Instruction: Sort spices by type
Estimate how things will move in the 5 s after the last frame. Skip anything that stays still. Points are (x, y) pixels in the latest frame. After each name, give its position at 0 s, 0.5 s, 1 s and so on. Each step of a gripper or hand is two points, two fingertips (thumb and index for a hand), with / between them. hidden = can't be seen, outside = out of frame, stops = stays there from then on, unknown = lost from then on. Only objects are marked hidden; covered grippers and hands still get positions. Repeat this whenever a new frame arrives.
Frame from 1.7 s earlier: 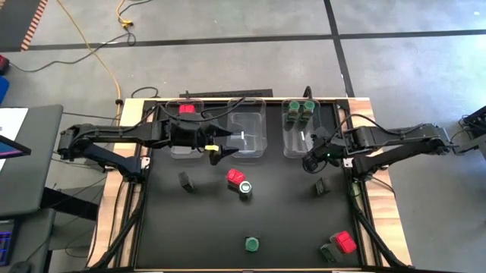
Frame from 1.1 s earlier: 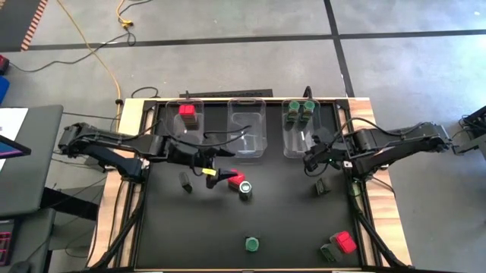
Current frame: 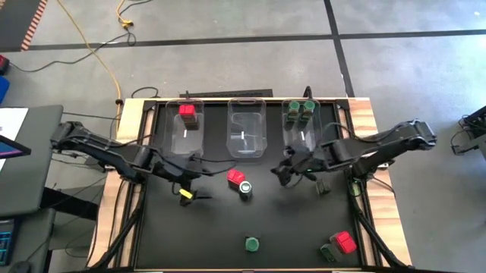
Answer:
black spice tin: (321, 187) (321, 187) (321, 187) (321, 187) (321, 187) (317, 185) (294, 167) (261, 131) (246, 110) (248, 114) (246, 118)
robot's left gripper: (214, 178)/(210, 198) (202, 177)/(196, 197) (201, 177)/(195, 197) (201, 176)/(196, 196) (201, 176)/(196, 196) (199, 176)/(194, 196) (190, 163)/(184, 186) (190, 153)/(188, 174) (194, 139)/(198, 159) (195, 138)/(200, 156) (195, 137)/(200, 155)
robot's right gripper: (271, 171)/(280, 164) (301, 177)/(314, 170) (319, 185)/(334, 181) (322, 187)/(337, 185) (324, 188)/(336, 186) (320, 187)/(326, 186) (288, 171)/(293, 168) (257, 123)/(261, 118) (248, 110)/(248, 104) (250, 116)/(250, 111) (245, 118)/(245, 111)

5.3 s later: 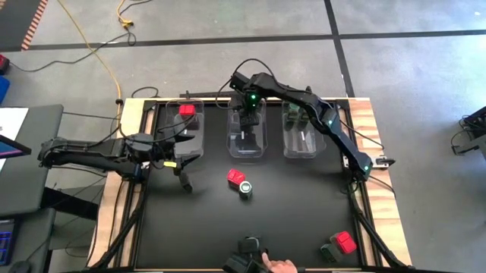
black spice tin: (245, 118) (245, 118) (250, 115) (254, 115) stops
human hand: (269, 267)/(264, 254) (270, 269)/(265, 256) (279, 265)/(273, 253) (282, 264)/(276, 251) (283, 264)/(275, 253) (284, 263)/(276, 253) (285, 263)/(278, 251) (288, 263)/(278, 249) (302, 271)/(292, 262) outside outside
robot's right gripper: (245, 117)/(245, 110) (245, 117)/(245, 110) (251, 114)/(251, 108) (256, 114)/(256, 109) (256, 116)/(257, 109) (256, 115)/(256, 108) (256, 115)/(256, 108) (254, 113)/(255, 104) (256, 102)/(259, 93) (254, 114)/(261, 105) (274, 179)/(283, 170)

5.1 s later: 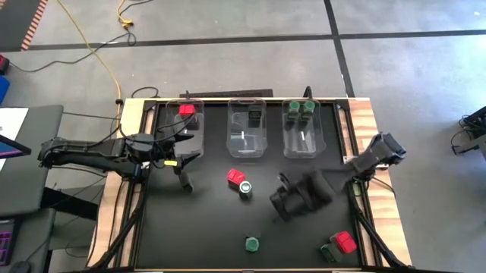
red-lidded spice container: (235, 180) (235, 180) (235, 180) (235, 180) (235, 183) (235, 183) (235, 180) (219, 156) (188, 121) (189, 127) (189, 133)
robot's left gripper: (195, 137)/(200, 154) (201, 138)/(207, 155) (218, 145)/(222, 163) (238, 161)/(233, 181) (242, 175)/(234, 193) (240, 174)/(235, 186) (237, 173)/(236, 183) (220, 149)/(220, 160) (188, 117)/(188, 127) (186, 119)/(186, 128) (188, 121)/(188, 130)
robot's right gripper: (282, 187)/(292, 180) (293, 193)/(303, 187) (303, 185)/(312, 178) (306, 182)/(314, 175) (302, 188)/(310, 180) (302, 189)/(309, 179) (307, 188)/(313, 177) (300, 194)/(304, 185) (287, 179)/(292, 172) (282, 172)/(288, 165) (282, 172)/(288, 166)

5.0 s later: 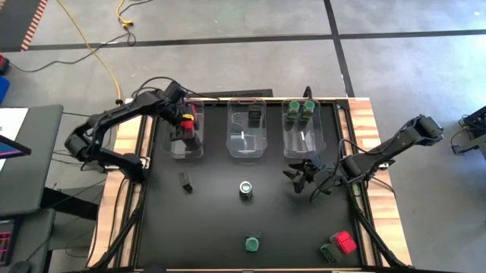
robot's left gripper: (188, 121)/(188, 130) (188, 119)/(187, 127) (189, 120)/(188, 128) (187, 119)/(187, 129) (187, 121)/(187, 131) (188, 121)/(188, 132) (188, 121)/(188, 131) (189, 121)/(188, 131) (189, 120)/(188, 132) (189, 118)/(188, 130) (189, 110)/(191, 123)

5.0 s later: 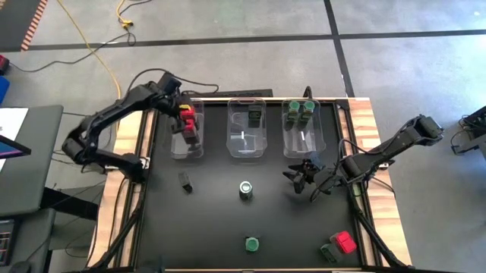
robot's left gripper: (189, 110)/(191, 123) (199, 120)/(203, 132) (211, 154)/(217, 168) (213, 178)/(219, 191) (210, 177)/(214, 193) (209, 190)/(211, 206) (205, 185)/(204, 202) (201, 185)/(199, 202) (201, 185)/(199, 202) (200, 175)/(200, 192) (198, 163)/(198, 180)
robot's right gripper: (282, 173)/(288, 167) (282, 171)/(288, 165) (282, 175)/(287, 167) (281, 176)/(287, 169) (280, 175)/(287, 167) (264, 168)/(266, 152) (245, 186)/(237, 169) (252, 196)/(240, 186) (252, 198)/(244, 191) (258, 184)/(254, 174) (292, 138)/(293, 127)

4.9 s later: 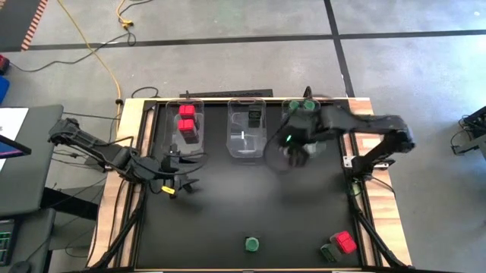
green-capped spice jar: hidden (293, 121) (294, 125) (294, 131) (295, 132) (294, 130) stops
robot's right gripper: (285, 146)/(285, 135) (304, 129)/(303, 120) (307, 130)/(305, 121) (307, 134)/(304, 125) (308, 133)/(306, 125) (309, 130)/(309, 122) (305, 128)/(306, 120) stops

